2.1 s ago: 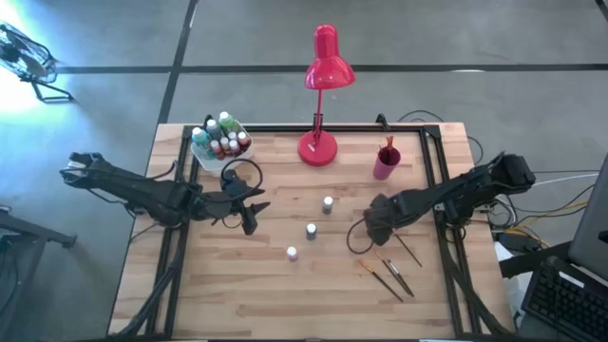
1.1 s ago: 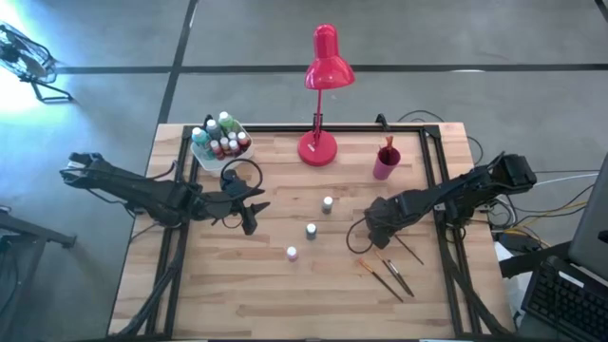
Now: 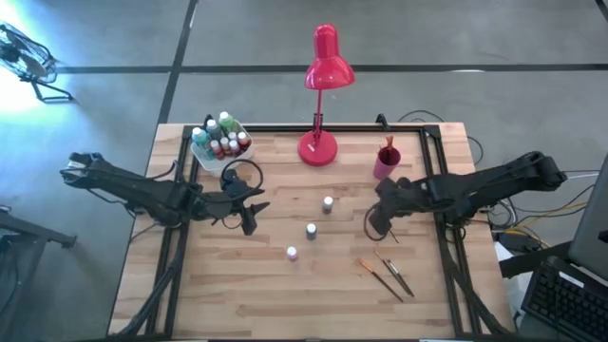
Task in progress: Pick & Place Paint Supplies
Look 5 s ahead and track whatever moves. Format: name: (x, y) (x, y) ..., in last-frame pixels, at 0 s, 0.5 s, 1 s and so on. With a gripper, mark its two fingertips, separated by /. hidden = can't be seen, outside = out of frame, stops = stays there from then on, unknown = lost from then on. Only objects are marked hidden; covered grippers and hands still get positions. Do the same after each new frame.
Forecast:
thin dark paintbrush: (388, 225) (394, 188) (399, 157) (397, 148) (393, 149) (391, 150) (390, 153) stops
robot's right gripper: (374, 208)/(374, 208) (382, 176)/(382, 176) (402, 138)/(402, 138) (403, 131)/(403, 131) (394, 131)/(394, 131) (391, 135)/(391, 135) (392, 141)/(392, 141) (392, 142)/(393, 142) (390, 144)/(396, 142) (389, 142)/(400, 138) (373, 142)/(380, 134)

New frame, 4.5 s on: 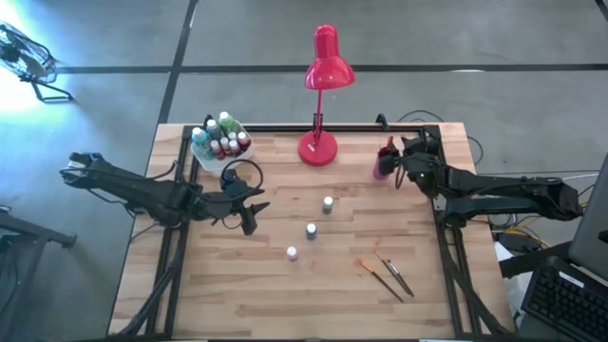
orange-tipped paintbrush: (381, 280) (381, 280) (381, 280) (381, 280) (381, 280) (381, 280) (381, 280) (379, 281) (373, 280) (373, 262) (377, 217)
robot's right gripper: (389, 142)/(400, 138) (373, 142)/(380, 134) (371, 191)/(375, 182) (382, 225)/(388, 216) (369, 248)/(373, 241) (357, 267)/(361, 257) (359, 266)/(363, 256) (360, 263)/(362, 258) (352, 264)/(352, 264) (351, 248)/(351, 248) (358, 181)/(358, 181)

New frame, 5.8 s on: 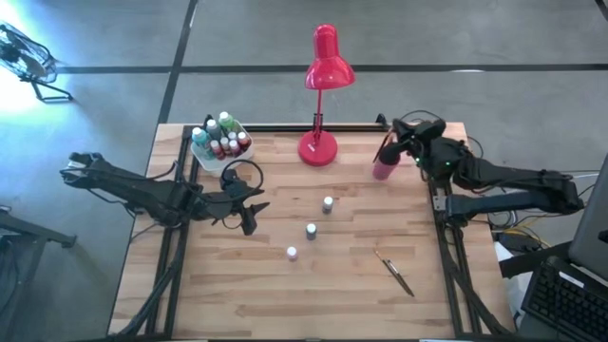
robot's right gripper: (392, 121)/(392, 121) (401, 120)/(401, 120) (395, 125)/(395, 125) (392, 135)/(392, 135) (393, 140)/(393, 140) (391, 141)/(393, 140) (387, 131)/(398, 127) (394, 130)/(404, 124) (397, 152)/(399, 150) (413, 157)/(413, 157) (426, 156)/(426, 156)

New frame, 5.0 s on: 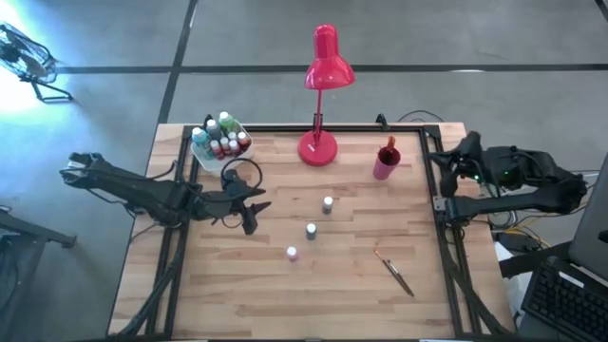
pink paint bottle: (292, 254) (292, 254) (292, 254) (292, 254) (292, 254) (292, 254) hidden hidden hidden (250, 179) (231, 160)
robot's left gripper: (264, 191)/(270, 202) (266, 205)/(269, 217) (281, 241)/(279, 255) (288, 251)/(286, 265) (293, 244)/(292, 258) (293, 243)/(291, 256) (294, 246)/(293, 258) (294, 245)/(294, 254) (280, 220)/(280, 228) (245, 168)/(250, 175) (217, 151)/(223, 155)

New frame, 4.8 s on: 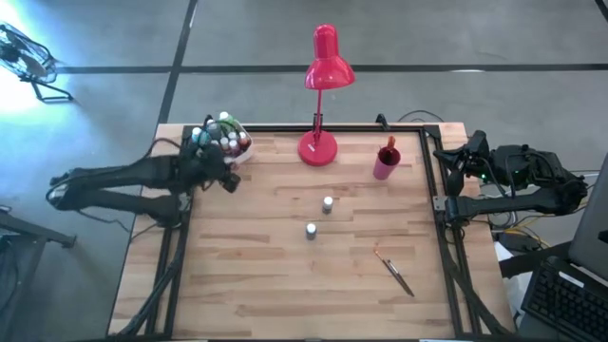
pink paint bottle: (231, 163) (232, 156) (234, 148) hidden hidden hidden hidden hidden (236, 139) stops
robot's left gripper: (225, 157)/(231, 162) (218, 146)/(224, 149) (219, 142)/(225, 145) (223, 144)/(229, 147) (226, 147)/(232, 150) (222, 143)/(235, 149) (225, 129)/(239, 135) (270, 140)/(278, 152) (293, 185)/(294, 201) (304, 211)/(303, 228) (305, 218)/(305, 234)

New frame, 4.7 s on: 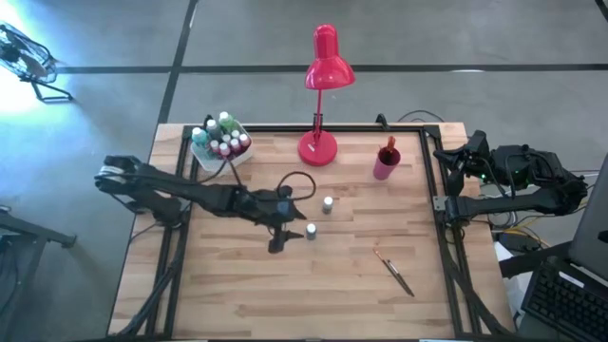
dark blue paint bottle: (311, 232) (311, 232) (311, 232) (311, 232) (312, 232) (288, 208) (259, 180) (219, 161) (202, 155) stops
robot's left gripper: (305, 218)/(304, 234) (307, 218)/(307, 234) (311, 219)/(311, 235) (312, 220)/(312, 235) (314, 222)/(314, 233) (308, 217)/(309, 224) (260, 172)/(264, 178) (217, 152)/(223, 156) (196, 147)/(203, 150) (199, 150)/(206, 152) (203, 151)/(210, 152)

